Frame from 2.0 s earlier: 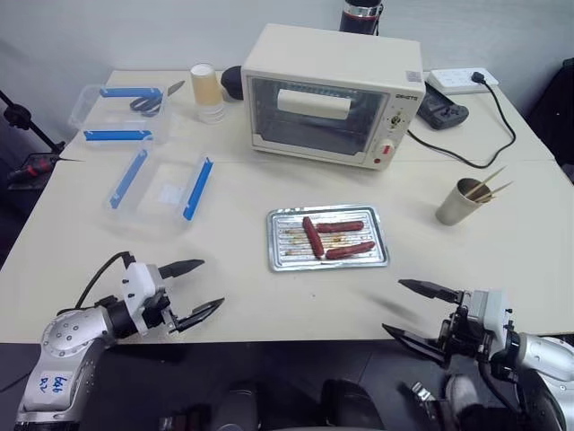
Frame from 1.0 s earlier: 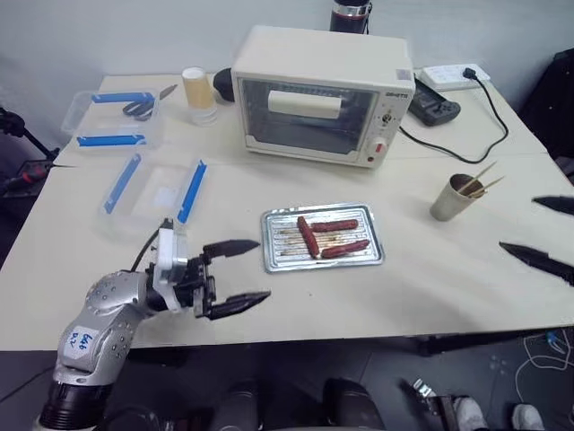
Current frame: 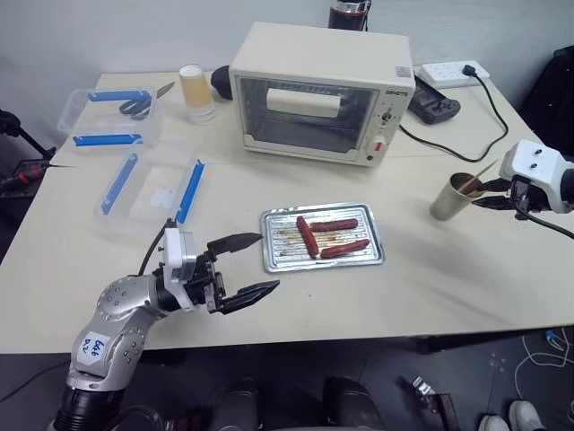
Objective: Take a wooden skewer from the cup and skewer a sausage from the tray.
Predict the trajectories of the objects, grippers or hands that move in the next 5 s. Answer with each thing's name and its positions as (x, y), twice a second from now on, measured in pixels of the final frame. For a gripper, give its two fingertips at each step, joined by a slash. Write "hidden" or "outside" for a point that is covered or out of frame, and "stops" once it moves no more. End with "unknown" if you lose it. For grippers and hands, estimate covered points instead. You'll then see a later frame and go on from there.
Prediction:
wooden skewer: (467, 184) (455, 182) (455, 182) (452, 180) (454, 181) (454, 179) (454, 177) (449, 177) (452, 177) (451, 176) (446, 177)
right gripper: (476, 187)/(472, 202) (467, 189)/(466, 194) (500, 163)/(486, 198) (502, 164)/(484, 201) (488, 166)/(472, 195) (488, 170)/(476, 192) (489, 173)/(480, 189) (479, 175)/(476, 185) (483, 174)/(481, 181) (483, 175)/(481, 181) (481, 171)/(480, 174)

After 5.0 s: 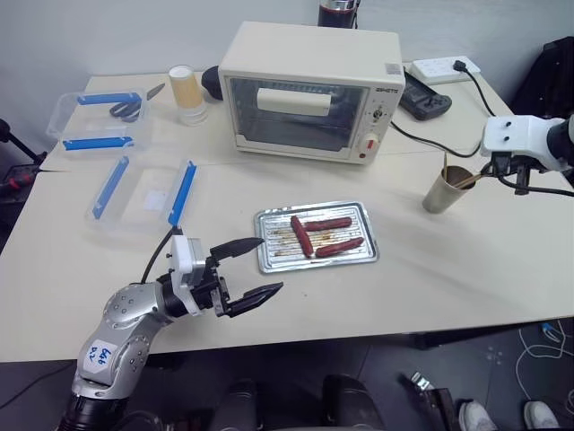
wooden skewer: (446, 177) (446, 178) (446, 178) (446, 178) (467, 131) (396, 113) (355, 129) (351, 132) (346, 135) (307, 165) (263, 207)
left gripper: (265, 240)/(284, 284) (269, 239)/(288, 283) (270, 236)/(289, 281) (267, 239)/(287, 282) (270, 233)/(289, 278) (308, 177)/(332, 220) (329, 141)/(361, 176) (333, 141)/(354, 164) (337, 142)/(348, 152) (306, 167)/(311, 173) (267, 205)/(271, 211)
right gripper: (481, 171)/(480, 174) (471, 160)/(465, 171) (452, 141)/(429, 163) (435, 155)/(433, 160) (464, 92)/(462, 97) (416, 55)/(414, 59) (388, 72)/(385, 75) (386, 84)/(383, 89) (384, 96)/(380, 102) (391, 140)/(386, 151) (366, 179)/(362, 200)

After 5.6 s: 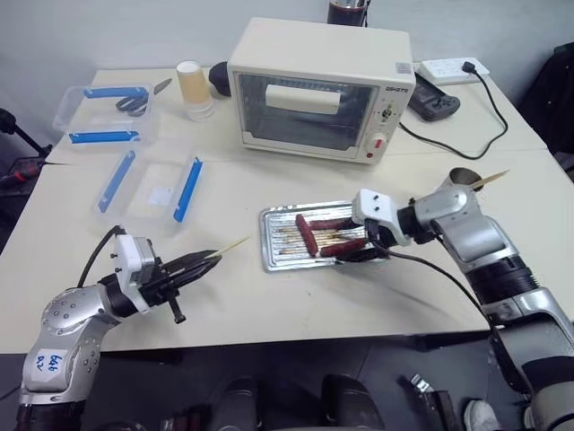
wooden skewer: (211, 257) (212, 257) (213, 258) (248, 264) (259, 261) (267, 265) (270, 267) (279, 265) (268, 265) (257, 265) (152, 204)
red sausage: (344, 247) (345, 247) (345, 246) (344, 242) (334, 250) (331, 252) (330, 254) (328, 258) (315, 257) (302, 257) (178, 170)
left gripper: (220, 251)/(223, 256) (222, 251)/(225, 257) (222, 251)/(226, 258) (259, 258)/(261, 265) (268, 256)/(270, 263) (272, 261)/(274, 268) (276, 263)/(278, 270) (284, 261)/(286, 269) (273, 261)/(274, 268) (261, 261)/(263, 268) (154, 202)/(160, 204)
right gripper: (335, 226)/(334, 259) (330, 236)/(327, 254) (328, 241)/(325, 255) (326, 239)/(326, 251) (317, 246)/(317, 260) (315, 249)/(314, 263) (313, 251)/(313, 264) (315, 254)/(318, 269) (328, 243)/(335, 272) (342, 233)/(353, 275) (363, 205)/(353, 254)

